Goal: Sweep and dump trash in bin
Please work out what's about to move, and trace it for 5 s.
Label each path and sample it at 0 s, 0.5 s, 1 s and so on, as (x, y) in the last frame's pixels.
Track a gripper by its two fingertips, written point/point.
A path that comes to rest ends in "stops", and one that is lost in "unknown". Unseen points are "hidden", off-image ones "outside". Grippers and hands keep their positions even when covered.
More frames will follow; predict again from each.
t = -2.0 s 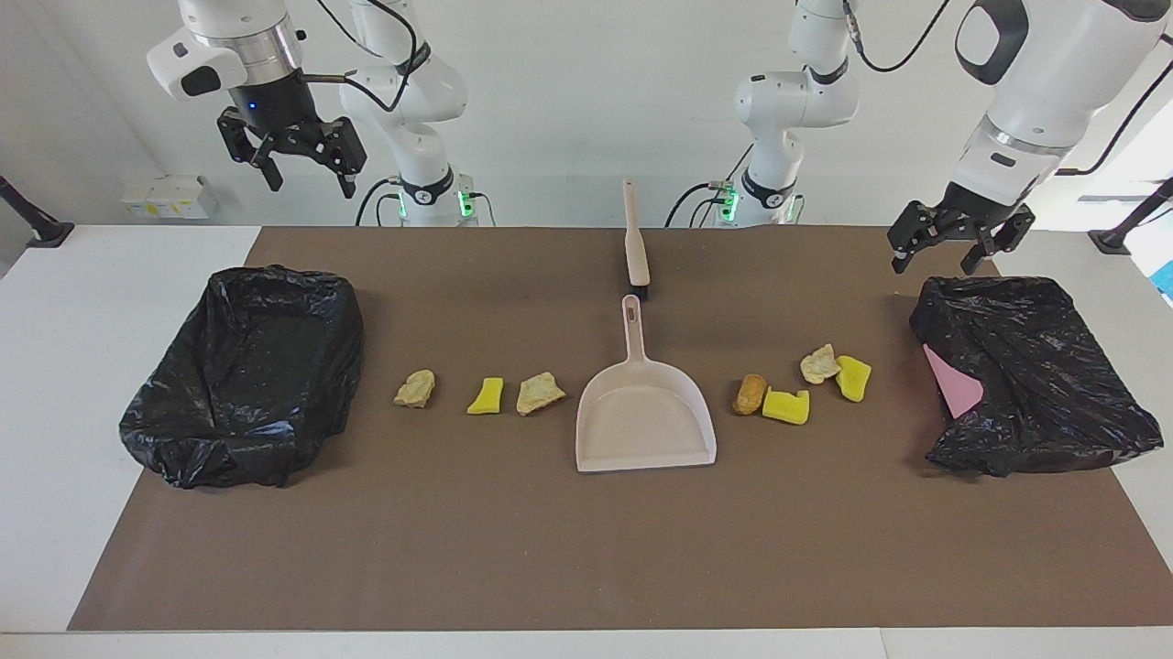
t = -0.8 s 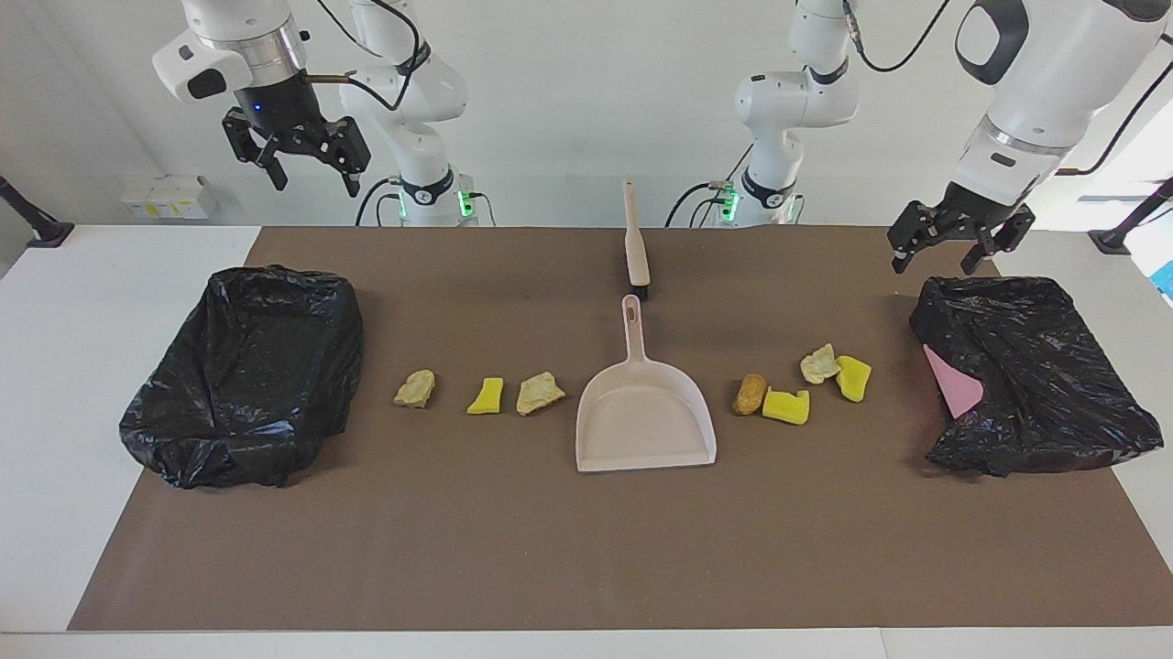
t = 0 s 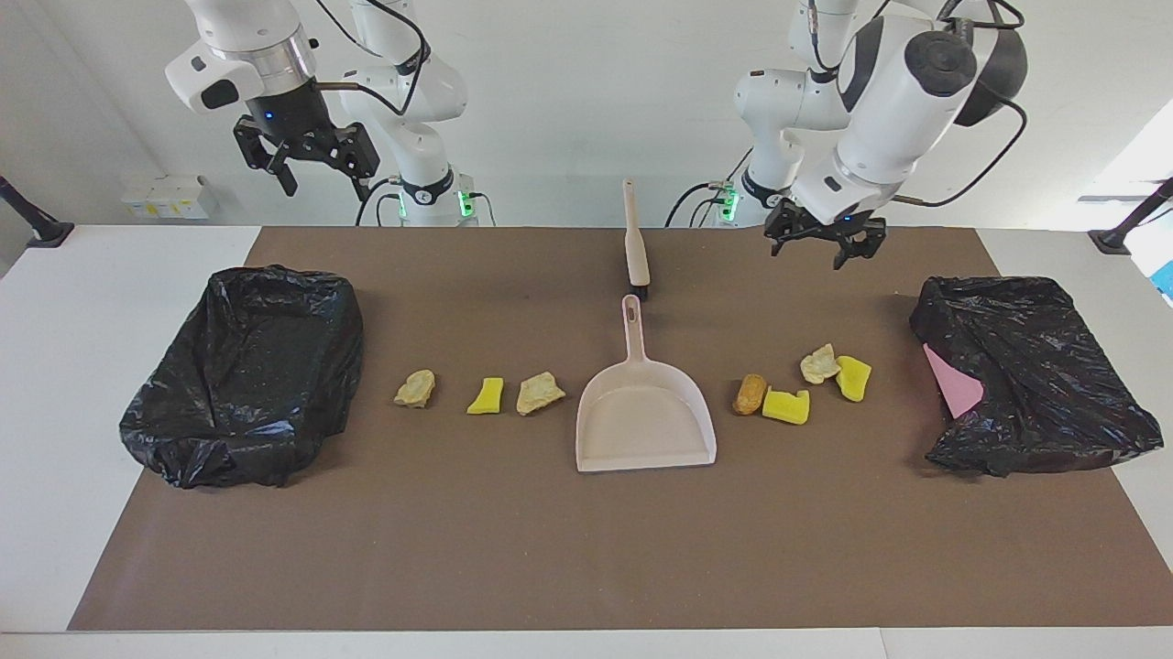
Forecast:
pink dustpan: (643, 406) (643, 406) (643, 406) (643, 406) (643, 406) (643, 406) (645, 408) (642, 417) (637, 430) (624, 428) (629, 419)
beige hand brush: (636, 247) (636, 247) (636, 247) (636, 247) hidden hidden hidden (684, 260) (733, 274) (799, 298) (865, 325)
robot's left gripper: (779, 253)/(836, 264) (689, 215)/(739, 230) (644, 203)/(689, 215) (615, 202)/(655, 211) (612, 204)/(652, 210) (614, 211)/(641, 215) (625, 216)/(637, 216) (649, 220)/(661, 218) (703, 230)/(714, 227) (771, 255)/(783, 252) (835, 289)/(847, 285)
robot's right gripper: (295, 192)/(362, 197) (391, 234)/(454, 233) (498, 284)/(553, 279) (568, 309)/(618, 305) (600, 329)/(649, 323) (608, 334)/(656, 329) (620, 339)/(642, 336) (616, 347)/(632, 345) (598, 358)/(613, 353) (554, 373)/(565, 361) (551, 389)/(558, 375)

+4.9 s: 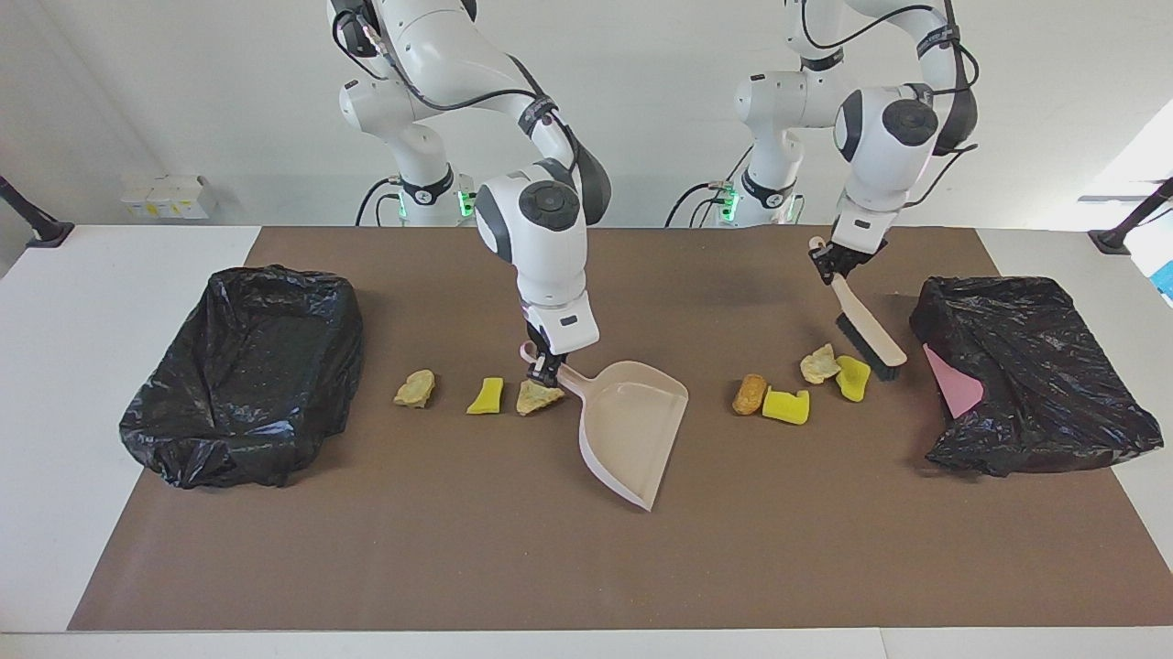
pink dustpan: (627, 421) (638, 410) (646, 401) (648, 400) (648, 398) stops
beige hand brush: (863, 322) (874, 340) (866, 341) (840, 343) (814, 354) (796, 364) (792, 366) (786, 365) (760, 364) (677, 355) (676, 340)
brown nugget: (750, 394) (750, 394) (750, 394) (750, 394) (747, 393) (743, 392) (742, 392) (739, 392) (716, 395) (636, 402) (623, 407)
yellow-green sponge piece: (786, 406) (786, 406) (786, 406) (786, 406) (772, 415) (755, 426) (751, 428) (748, 429) (724, 433) (660, 424) (647, 426)
pale bread piece: (819, 364) (819, 364) (815, 365) (799, 367) (783, 370) (772, 372) (770, 372) (765, 372) (741, 370) (642, 367) (622, 370)
yellow-green sponge piece: (852, 377) (856, 377) (851, 381) (832, 388) (807, 402) (787, 413) (783, 414) (776, 413) (746, 409) (659, 389) (635, 383)
robot's left gripper: (826, 281)/(838, 277) (840, 304)/(852, 300) (836, 307)/(848, 303) (807, 307)/(819, 304) (787, 317)/(799, 314) (767, 325)/(779, 323) (767, 325)/(779, 323) (765, 324)/(778, 323) (744, 322)/(757, 321) (669, 312)/(682, 313) (662, 300)/(676, 302)

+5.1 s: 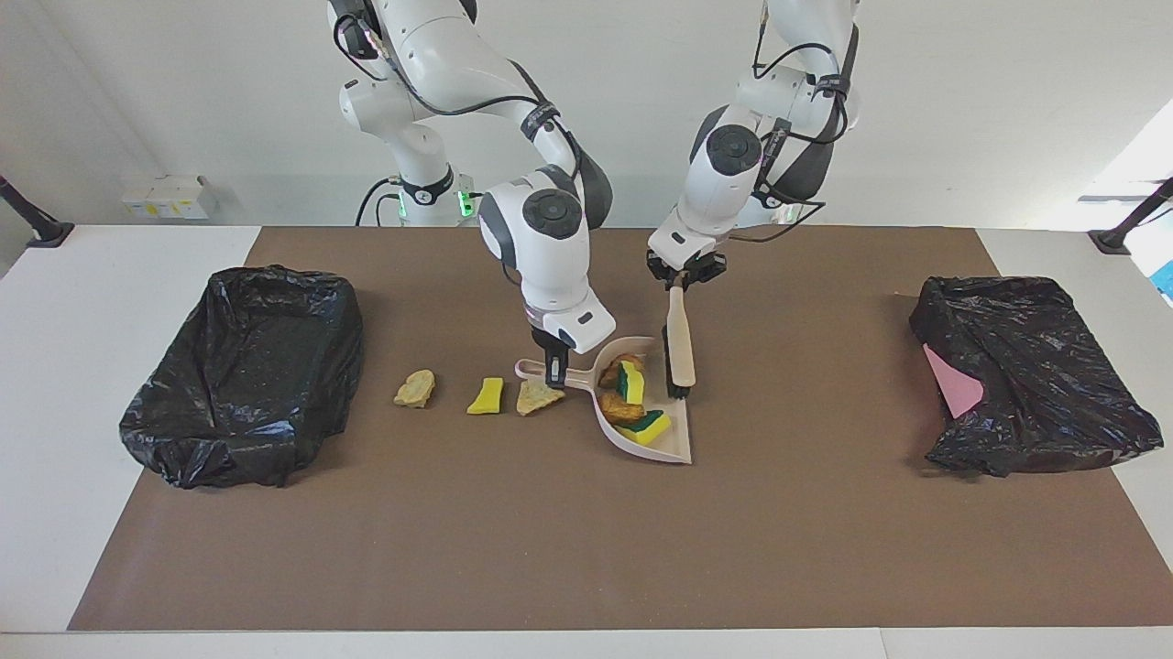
pink dustpan: (638, 395) (630, 391) (554, 385) (417, 366) (324, 329) (248, 320) (218, 327) (219, 339) (229, 319) (200, 291) (169, 283)
beige hand brush: (678, 337) (680, 299) (664, 278) (647, 276) stops
brown nugget: (621, 408) (612, 403) (532, 404) (397, 389) (305, 350) (223, 338) (192, 341) (201, 355) (261, 344) (276, 335) (271, 339)
yellow-green sponge piece: (645, 427) (637, 423) (562, 421) (431, 400) (337, 361) (255, 349) (223, 359) (229, 378) (273, 373) (277, 358) (293, 341)
pale bread piece: (619, 372) (608, 367) (532, 364) (403, 348) (316, 313) (242, 304) (211, 307) (221, 316) (275, 309) stops
yellow-green sponge piece: (630, 383) (619, 376) (544, 374) (422, 360) (335, 325) (257, 315) (229, 323) (249, 337) (304, 334) (306, 309) (315, 311)
robot's left gripper: (668, 289)/(681, 290) (665, 256)/(679, 255) (645, 241)/(658, 239) (630, 243)/(642, 241) (612, 241)/(652, 237) (638, 239)/(685, 235) (702, 252)/(755, 254) (782, 284)/(836, 287) (841, 301)/(898, 303) (872, 288)/(934, 290) (881, 284)/(944, 285)
robot's right gripper: (558, 387)/(559, 372) (545, 382)/(546, 366) (464, 388)/(466, 371) (312, 387)/(315, 371) (226, 346)/(229, 330) (140, 321)/(147, 306) (99, 319)/(106, 304) (106, 324)/(114, 307) (125, 285)/(134, 269) (95, 249)/(103, 233) (65, 233)/(72, 217)

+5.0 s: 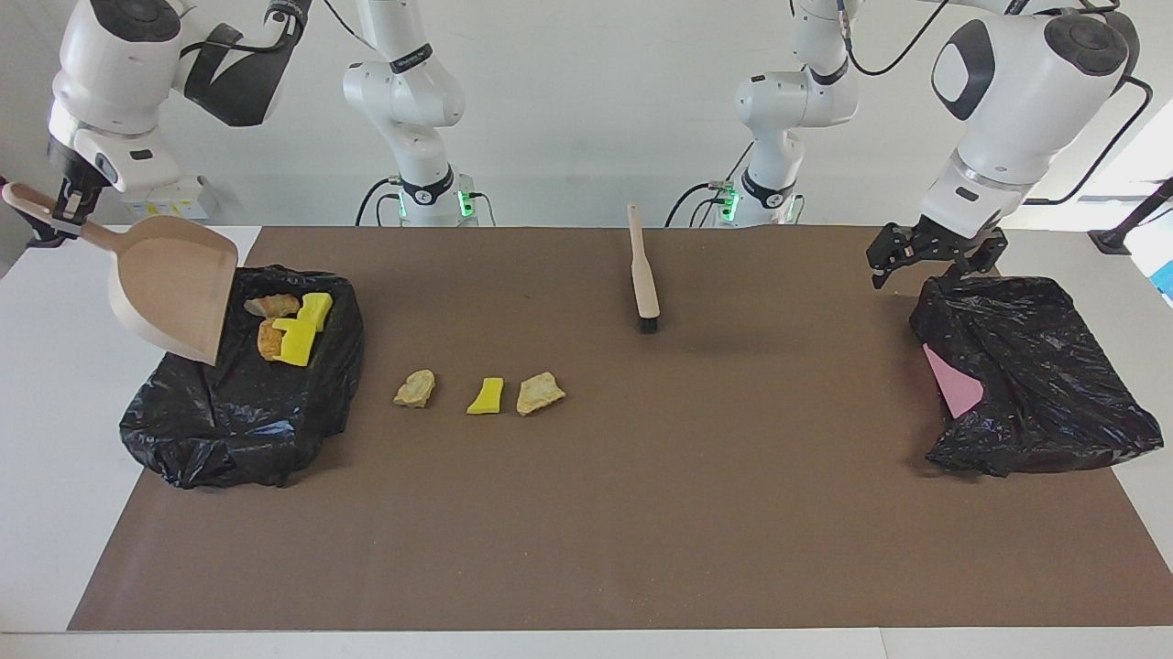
pink dustpan: (169, 282) (194, 314) (325, 349) (424, 399) (550, 427) (657, 433) (677, 441) stops
robot's left gripper: (881, 284)/(944, 286) (886, 278)/(951, 280) (889, 275)/(954, 277) (895, 241)/(962, 243) (891, 241)/(958, 243) (890, 243)/(956, 245) (891, 244)/(957, 245) (886, 248)/(952, 251) (847, 282)/(909, 287) (789, 328)/(845, 334) (711, 348)/(765, 355)
robot's right gripper: (65, 234)/(73, 217) (94, 260)/(103, 244) (237, 277)/(251, 264) (366, 310)/(386, 302) (530, 344)/(551, 340) (634, 347)/(652, 345) (650, 360)/(667, 358) (649, 363)/(668, 362) (634, 345)/(684, 343) (626, 271)/(673, 270) (618, 233)/(661, 231)

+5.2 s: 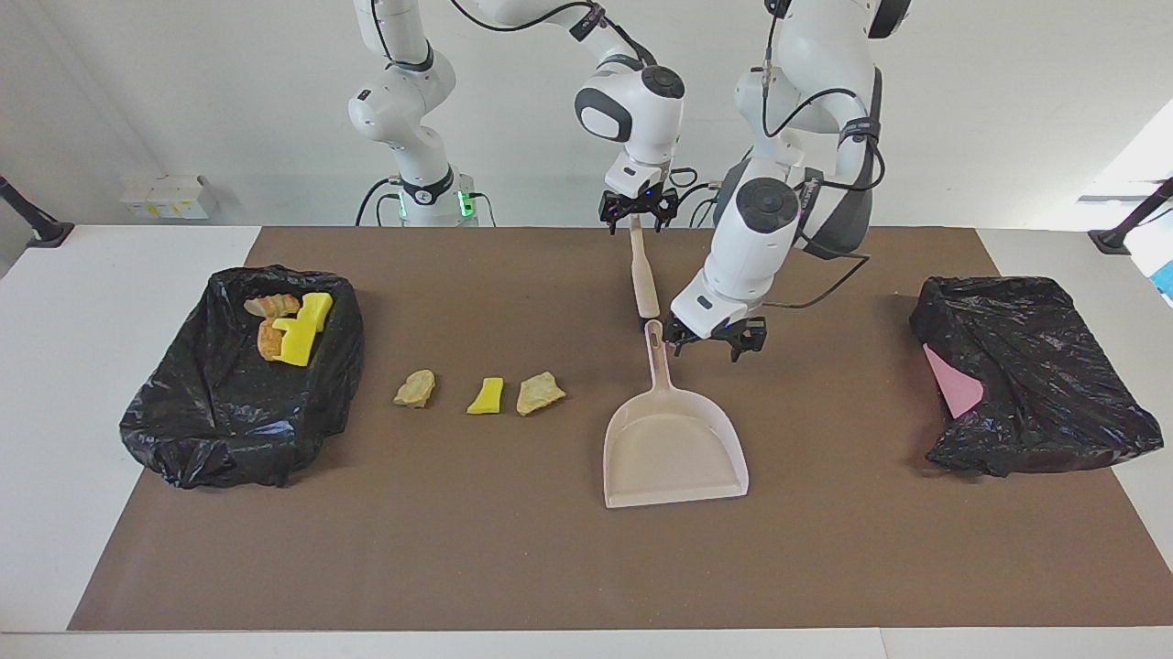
pink dustpan: (673, 441) (673, 441) (666, 441) (667, 443) (695, 430) (714, 407) (702, 377) (661, 364) (629, 360) (621, 359) (616, 359)
beige hand brush: (643, 275) (642, 273) (637, 266) (611, 257) (510, 291) (425, 325) (392, 355) (417, 376) (471, 384) (534, 363) (577, 337)
small rounded bread piece: (416, 388) (416, 388) (416, 388) (416, 388) (416, 388) (416, 388) (418, 388) (437, 391) (488, 394) (549, 372) (598, 353)
small yellow sponge piece: (486, 397) (486, 397) (486, 397) (486, 397) (486, 397) (486, 397) (486, 397) (488, 397) (514, 397) (571, 386) (611, 374)
large bread wedge: (539, 394) (539, 394) (539, 394) (539, 394) (539, 394) (539, 394) (539, 394) (539, 394) (551, 394) (588, 397) (612, 396)
robot's left gripper: (678, 353)/(731, 358) (640, 358)/(691, 361) (638, 360)/(677, 361) (650, 363)/(667, 364) (697, 353)/(715, 356) (761, 328)/(777, 339) (773, 322)/(785, 336) (734, 323)/(742, 338) (705, 328)/(711, 342) (695, 327)/(700, 341) (690, 330)/(695, 344)
robot's right gripper: (615, 233)/(656, 231) (620, 233)/(654, 232) (630, 232)/(642, 231) (605, 211)/(618, 211) (521, 231)/(534, 235) (432, 278)/(446, 282) (405, 301)/(419, 305) (425, 323)/(438, 326) (471, 336)/(484, 337) (534, 314)/(546, 314) (567, 293)/(580, 294)

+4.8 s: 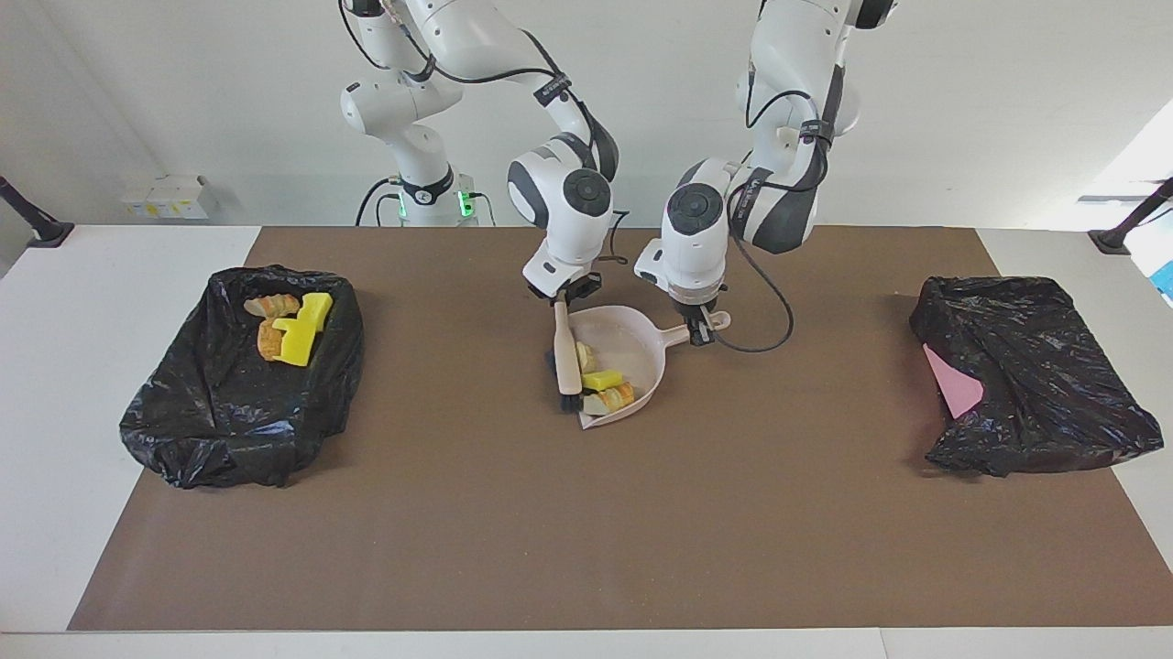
pink dustpan: (618, 359) (625, 362) (658, 375) (705, 386) (800, 374) (921, 347) (1010, 333) (1085, 324) (1111, 302) (1125, 280) (1107, 282)
beige hand brush: (566, 350) (584, 323) (590, 298) (597, 277) (622, 254) stops
small rounded bread piece: (581, 359) (617, 352) (655, 359) (704, 368) (793, 356) (908, 329) (983, 315) (1032, 312) (999, 315) (986, 317) (986, 317)
small yellow sponge piece: (601, 379) (625, 375) (656, 385) (705, 397) (799, 385) (917, 358) (1001, 343) (1058, 339) (1041, 348) stops
large bread wedge: (609, 399) (624, 398) (661, 412) (714, 426) (809, 416) (933, 390) (1015, 373) (1065, 367) (1058, 373) (1051, 381) (1050, 383)
robot's left gripper: (690, 328)/(696, 342) (692, 334)/(697, 348) (726, 347)/(731, 362) (791, 361)/(798, 376) (887, 351)/(896, 367) (1008, 321)/(1020, 336) (1117, 283)/(1131, 298) outside outside outside (1171, 211)/outside
robot's right gripper: (552, 304)/(565, 304) (579, 282)/(592, 283) (572, 253)/(584, 253) (588, 222)/(601, 222) (614, 208)/(626, 209) (612, 206)/(623, 207) (614, 209)/(626, 209) (612, 208)/(628, 209) (607, 219)/(640, 220) (547, 278)/(594, 286) (425, 336)/(479, 345)

